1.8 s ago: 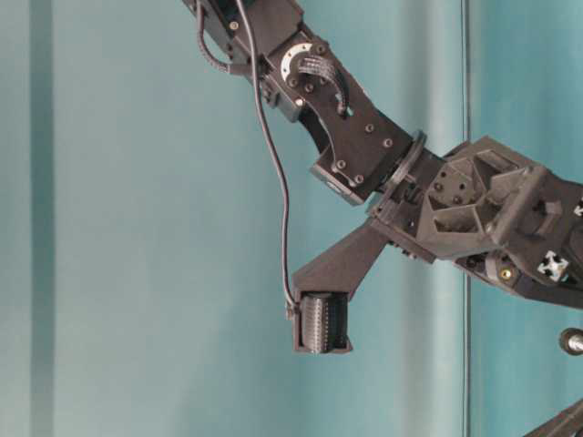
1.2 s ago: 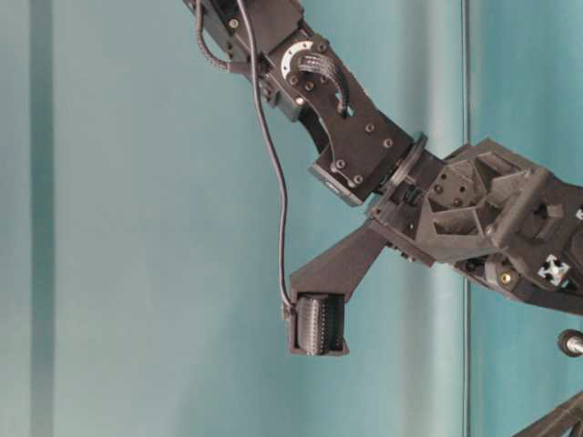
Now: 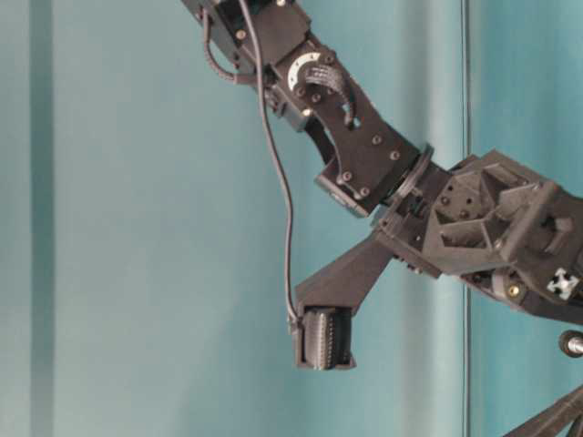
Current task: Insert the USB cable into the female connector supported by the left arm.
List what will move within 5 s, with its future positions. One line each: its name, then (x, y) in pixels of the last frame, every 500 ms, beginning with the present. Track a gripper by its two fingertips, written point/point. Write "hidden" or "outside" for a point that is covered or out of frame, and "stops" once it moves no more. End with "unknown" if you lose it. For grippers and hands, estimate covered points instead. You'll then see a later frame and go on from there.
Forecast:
right gripper: outside outside outside outside outside outside outside (581, 262)/(579, 272) (537, 99)/(500, 112) outside outside

